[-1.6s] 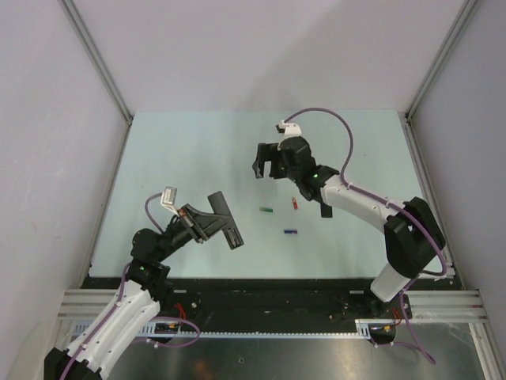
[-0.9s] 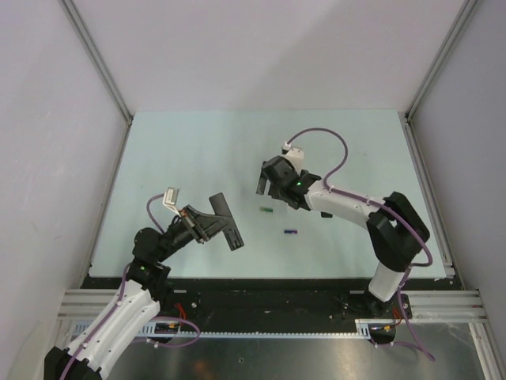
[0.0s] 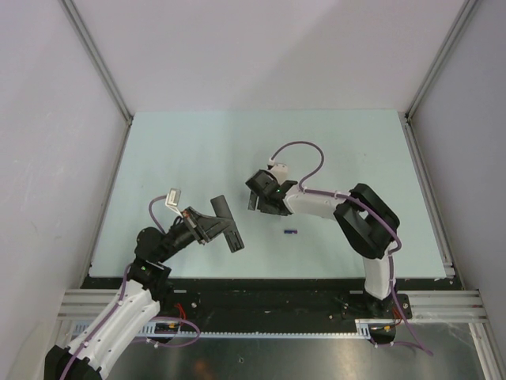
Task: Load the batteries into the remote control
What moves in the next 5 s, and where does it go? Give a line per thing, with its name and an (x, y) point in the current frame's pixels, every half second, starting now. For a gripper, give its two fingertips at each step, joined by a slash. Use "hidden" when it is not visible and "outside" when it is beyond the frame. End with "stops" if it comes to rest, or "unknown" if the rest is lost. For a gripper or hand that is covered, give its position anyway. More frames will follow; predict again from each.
robot's right gripper: (256, 205)/(277, 209) (259, 207)/(278, 209) (260, 210)/(277, 211) (261, 209)/(275, 210) (262, 209)/(273, 210) (268, 209)/(278, 203) (270, 215)/(276, 206) (266, 228)/(271, 218) (266, 229)/(273, 215) (261, 216)/(278, 197) (254, 205)/(276, 204)

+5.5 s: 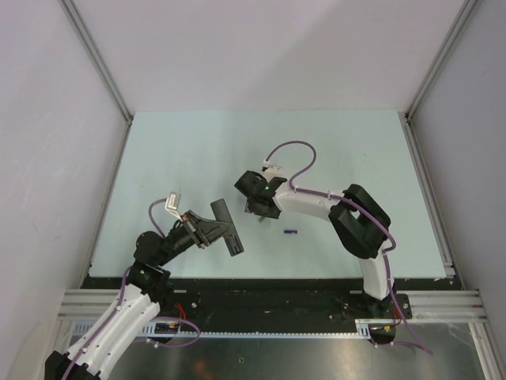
black remote control: (227, 227) (227, 227) (227, 227) (228, 228) (228, 226) (229, 221) (230, 213) (233, 202) (242, 194) stops
green battery: (263, 217) (263, 217) (264, 217) (266, 218) (277, 213) (281, 207) (282, 202) (279, 202) (260, 211) hidden hidden
robot's left gripper: (233, 223)/(233, 223) (233, 223)/(233, 223) (233, 224)/(233, 224) (233, 224)/(234, 224) (233, 222)/(234, 222) (233, 221)/(234, 221) (234, 220)/(235, 219) (238, 197)/(239, 197) (248, 189)/(248, 189) (250, 188)/(251, 188) (253, 188)/(253, 188)
robot's right gripper: (255, 209)/(271, 213) (259, 211)/(274, 214) (263, 212)/(271, 214) (268, 213)/(268, 213) (278, 208)/(278, 208) (282, 203)/(282, 203) (285, 201)/(285, 201) (279, 191)/(279, 191) (258, 199)/(258, 199) (253, 199)/(253, 199) (251, 200)/(251, 200)

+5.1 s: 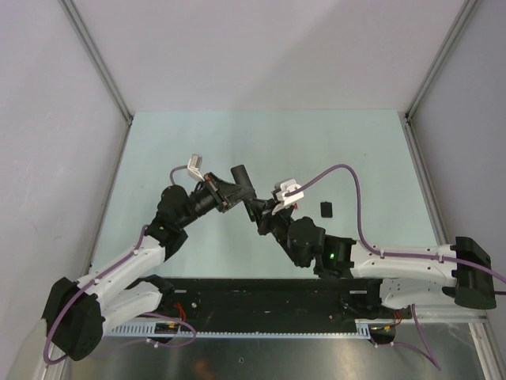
robot's right gripper: (251, 200)/(252, 200) (253, 199)/(253, 199) (254, 201)/(254, 201) (254, 207)/(254, 207) (253, 206)/(253, 206) (253, 205)/(253, 205) (252, 209)/(252, 209) (249, 212)/(249, 212) (246, 211)/(248, 211) stops

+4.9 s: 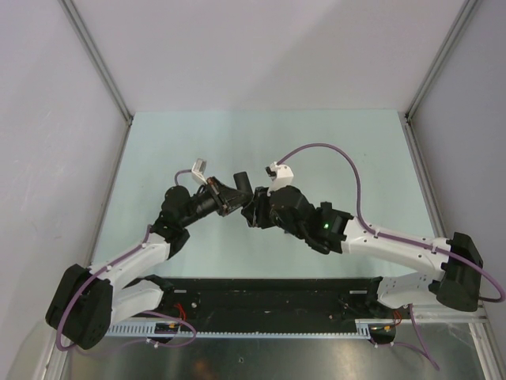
robot's right gripper: (243, 212)/(250, 211) (243, 214)/(254, 212) (241, 216)/(256, 213) (244, 216)/(263, 212) (266, 208)/(287, 205) (261, 211)/(277, 210) (253, 215)/(264, 215) (250, 211)/(257, 211) (250, 211)/(253, 211) (247, 212)/(255, 212) (252, 211)/(261, 211)

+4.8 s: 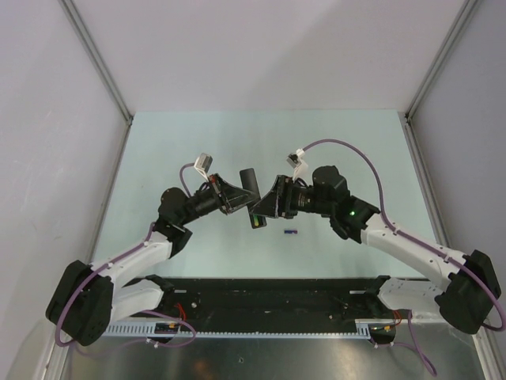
black remote control: (253, 198) (253, 197) (253, 196) (253, 196) (252, 196) (253, 199) (252, 205) (242, 213) (237, 218) stops
green battery: (255, 218) (255, 217) (255, 214) (256, 215) (256, 216) (256, 218) (254, 224) (244, 231) (240, 236) stops
robot's left gripper: (259, 194)/(259, 194) (259, 194)/(259, 193) (259, 192)/(259, 192) (259, 192)/(259, 192) (259, 193)/(259, 193) (259, 193)/(259, 193) (259, 198)/(259, 198) (247, 209)/(247, 209) (242, 215)/(242, 215) stops
robot's right gripper: (250, 210)/(259, 210) (251, 222)/(258, 221) (250, 222)/(258, 221) (253, 215)/(259, 215) (254, 217)/(254, 217) (251, 218)/(261, 216) (282, 193)/(294, 193) (297, 213)/(308, 213) (288, 230)/(302, 226) (285, 233)/(299, 227) (288, 233)/(295, 230)

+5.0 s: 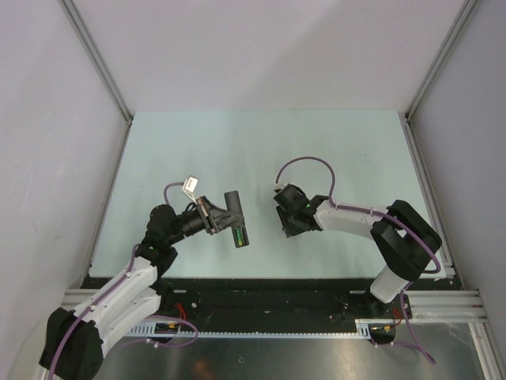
black remote control: (236, 219) (236, 219) (236, 219) (236, 219) (236, 219) (237, 220) (237, 220) (237, 218) (237, 214) (237, 208) (236, 198)
green battery: (240, 237) (240, 237) (240, 237) (240, 237) (240, 237) (240, 237) (240, 237) (240, 236) (241, 232) (241, 226) (241, 215)
red-orange battery: hidden hidden hidden (295, 203) (295, 203) hidden hidden hidden hidden (278, 201) (265, 223)
robot's left gripper: (242, 215)/(242, 215) (242, 215)/(242, 215) (242, 215)/(242, 215) (242, 215)/(242, 215) (242, 215)/(242, 215) (243, 216)/(243, 216) (243, 216)/(243, 216) (243, 216)/(243, 216) (243, 216)/(243, 216) (242, 204)/(243, 204) (241, 193)/(242, 193)
robot's right gripper: (288, 232)/(295, 230) (283, 234)/(294, 230) (282, 231)/(294, 227) (289, 211)/(302, 209) (293, 203)/(302, 202) (293, 207)/(301, 206) (292, 206)/(299, 205) (293, 206)/(299, 205) (296, 206)/(296, 206) (281, 206)/(281, 206) (270, 230)/(270, 230)

